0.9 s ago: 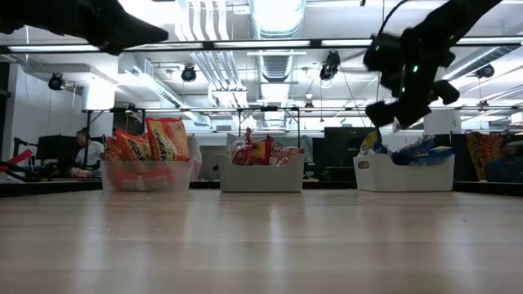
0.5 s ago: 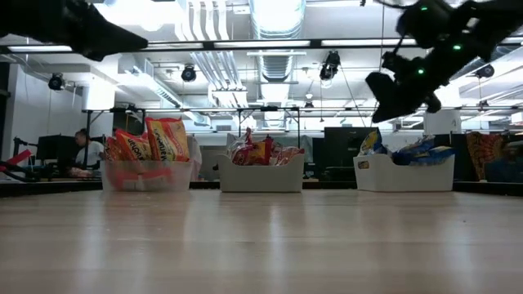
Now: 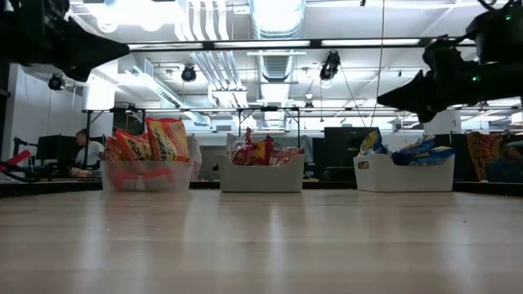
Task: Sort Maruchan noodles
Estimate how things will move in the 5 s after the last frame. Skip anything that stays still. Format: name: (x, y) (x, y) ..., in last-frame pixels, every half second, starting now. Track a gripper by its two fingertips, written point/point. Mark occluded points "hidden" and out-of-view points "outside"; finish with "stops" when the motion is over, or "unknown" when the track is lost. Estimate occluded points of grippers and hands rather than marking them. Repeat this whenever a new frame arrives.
robot's left gripper: (129, 50)/(129, 50) (128, 74)/(128, 74) stops
robot's right gripper: (378, 99)/(378, 99) (391, 65)/(391, 65) (395, 69)/(395, 69) (398, 110)/(398, 110) stops

